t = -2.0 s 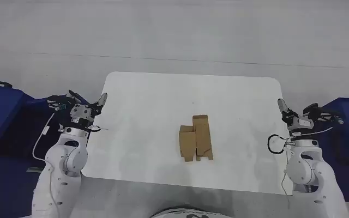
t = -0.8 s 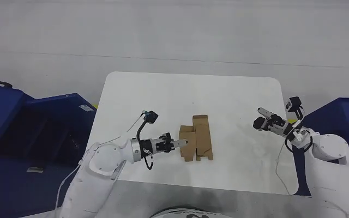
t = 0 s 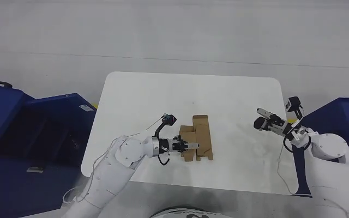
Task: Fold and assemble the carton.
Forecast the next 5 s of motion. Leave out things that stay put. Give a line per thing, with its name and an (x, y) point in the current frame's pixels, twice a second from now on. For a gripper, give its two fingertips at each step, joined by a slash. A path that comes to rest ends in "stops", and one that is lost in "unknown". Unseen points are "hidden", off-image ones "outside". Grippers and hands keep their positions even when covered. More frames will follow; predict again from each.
brown cardboard carton: (196, 140) (196, 140) (202, 137) (207, 135) (211, 135) (212, 137) (213, 137) (212, 110) (178, 111) (187, 108) (197, 105)
robot's left gripper: (182, 146)/(198, 150) (177, 146)/(194, 148) (181, 145)/(194, 144) (195, 142)/(195, 142) (196, 139)/(196, 138) (198, 141)/(198, 141) (166, 130)/(165, 120) (161, 132)/(160, 121) stops
robot's right gripper: (257, 117)/(254, 130) (257, 117)/(254, 130) (257, 117)/(254, 130) (251, 119)/(239, 137) (225, 137)/(218, 150) (218, 137)/(214, 143) (216, 140)/(216, 140) (219, 116)/(219, 116) (186, 121)/(186, 121) (202, 120)/(202, 120) (220, 100)/(220, 101)

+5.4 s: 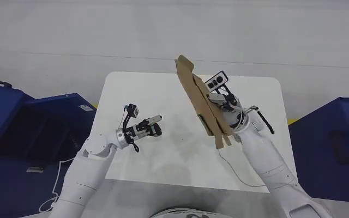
brown cardboard carton: (204, 102) (189, 91) (194, 85) (206, 70) (214, 105) (204, 112) (220, 98) (209, 105) (219, 92) (229, 80) (226, 92)
robot's right gripper: (206, 105)/(205, 105) (197, 99)/(197, 99) (209, 89)/(209, 89) (213, 87)/(213, 87) (209, 119)/(209, 119) (205, 125)/(205, 125) (231, 117)/(231, 116) (211, 119)/(211, 119) (209, 119)/(209, 118) (227, 92)/(227, 92) (238, 92)/(237, 93)

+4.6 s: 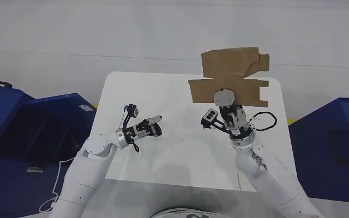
brown cardboard carton: (231, 77) (225, 95) (219, 112) (211, 121) (203, 131) (203, 134) (203, 146) (204, 147) (220, 132) (236, 116) (252, 100)
robot's left gripper: (161, 132)/(160, 121) (161, 132)/(160, 121) (161, 132)/(160, 121) (167, 131)/(166, 121) (183, 141)/(185, 134) (188, 137)/(188, 137) (190, 146)/(190, 146) (190, 148)/(190, 148) (184, 132)/(185, 128) (161, 104)/(157, 101) (161, 104)/(157, 101)
robot's right gripper: (221, 96)/(221, 97) (240, 95)/(240, 95) (220, 123)/(219, 123) (214, 126)/(214, 126) (205, 139)/(205, 139) (208, 137)/(208, 137) (238, 117)/(224, 128) (219, 123)/(215, 128) (242, 103)/(242, 103) (273, 92)/(273, 92) (273, 92)/(273, 92)

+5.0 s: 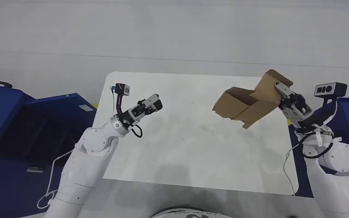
brown cardboard carton: (252, 100) (251, 100) (224, 107) (207, 111) (207, 112) (204, 119) (206, 120) (215, 105) (210, 107) (206, 110) (202, 113)
robot's left gripper: (161, 104)/(157, 101) (161, 104)/(157, 101) (164, 99)/(172, 120) (176, 111)/(189, 145) (188, 133)/(193, 172) (197, 135)/(201, 175) (190, 128)/(195, 166) (182, 120)/(188, 155) (171, 111)/(191, 153) (167, 109)/(191, 142) (174, 109)/(192, 130)
robot's right gripper: (273, 92)/(273, 92) (273, 92)/(273, 92) (236, 99)/(236, 99) (216, 101)/(216, 101) (213, 101)/(213, 101) (200, 113)/(200, 113) (210, 105)/(210, 105) (230, 92)/(230, 93) (228, 92)/(227, 92) (213, 100)/(212, 100) (211, 101)/(210, 101)

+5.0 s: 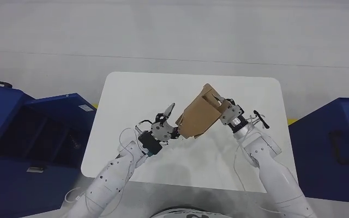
brown cardboard carton: (202, 113) (201, 114) (199, 107) (196, 108) (202, 115) (202, 119) (203, 127) (205, 131) (207, 131) (209, 133) (209, 135)
robot's left gripper: (174, 109)/(192, 130) (184, 119)/(186, 122) (182, 117)/(182, 118) (177, 113)/(177, 113) (184, 116)/(184, 116) (182, 113)/(182, 113) (183, 121)/(183, 120) (186, 122)/(186, 122) (187, 122)/(187, 122) (192, 132)/(192, 132) (193, 138)/(193, 138)
robot's right gripper: (211, 101)/(210, 101) (210, 101)/(209, 102) (222, 94)/(210, 104) (266, 93)/(236, 110) (265, 94)/(236, 109) (262, 102)/(233, 115) (244, 112)/(222, 127) (230, 122)/(215, 135) (229, 117)/(214, 131) (225, 123)/(211, 136) (220, 128)/(214, 135)

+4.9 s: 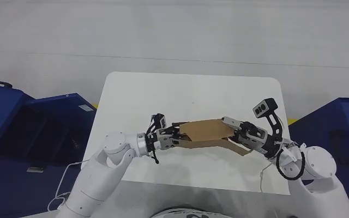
brown cardboard carton: (209, 134) (209, 141) (212, 139) (213, 140) (213, 136) (221, 112) (224, 107) (229, 109) (231, 112) (232, 115) (232, 117)
robot's left gripper: (192, 137)/(192, 137) (194, 141)/(194, 140) (196, 144)/(196, 144) (199, 148)/(199, 148) (197, 149)/(197, 149) (190, 144)/(190, 130) (181, 132)/(174, 110) (163, 110)/(162, 111) (165, 107)/(164, 112) (203, 126)/(211, 143) (214, 124)/(230, 141)
robot's right gripper: (221, 126)/(215, 133) (217, 137)/(212, 144) (216, 133)/(213, 138) (213, 131)/(211, 136) (214, 138)/(213, 139) (223, 119)/(222, 119) (228, 111)/(227, 111) (238, 116)/(237, 116) (238, 117)/(238, 117) (248, 123)/(247, 123) (242, 122)/(241, 122)

